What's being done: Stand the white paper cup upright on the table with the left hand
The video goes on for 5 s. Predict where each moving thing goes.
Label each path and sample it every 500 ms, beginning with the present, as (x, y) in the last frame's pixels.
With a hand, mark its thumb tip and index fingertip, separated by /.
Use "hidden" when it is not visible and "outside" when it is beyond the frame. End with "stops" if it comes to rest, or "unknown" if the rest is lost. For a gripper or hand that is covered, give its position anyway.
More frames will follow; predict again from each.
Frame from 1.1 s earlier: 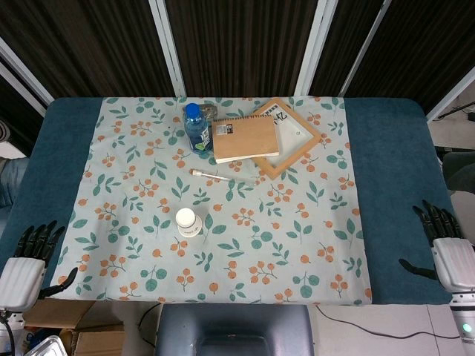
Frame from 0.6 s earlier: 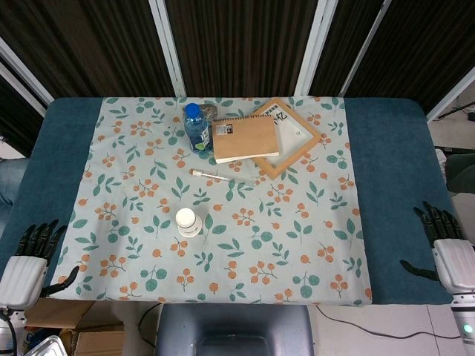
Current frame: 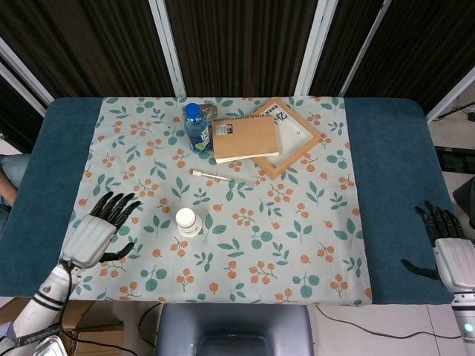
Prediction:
white paper cup: (189, 222) (189, 222) (189, 222) (189, 222) (189, 222) (198, 217) (197, 209) (185, 211) (180, 214) stops
left robot hand: (133, 243)/(140, 202) (168, 239)/(189, 204) (186, 240)/(210, 209) (185, 234)/(208, 205) (184, 228)/(197, 213) (191, 223)/(200, 205) (188, 216)/(194, 197) (179, 216)/(182, 194) (178, 219)/(180, 188) (178, 223)/(189, 192) (179, 226)/(201, 200)

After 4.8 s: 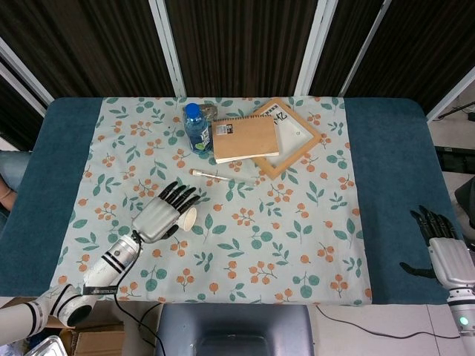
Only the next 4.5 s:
white paper cup: (180, 217) (180, 217) (180, 217) (180, 217) (182, 216) (191, 210) (190, 206) (184, 204) (181, 205) (174, 208)
left robot hand: (178, 225)/(200, 197) (180, 228)/(204, 204) (179, 229)/(206, 207) (178, 227)/(201, 208) (181, 225)/(199, 209) (191, 219)/(202, 202) (190, 213)/(196, 195) (184, 213)/(186, 188) (180, 213)/(179, 183) (174, 208)/(168, 173)

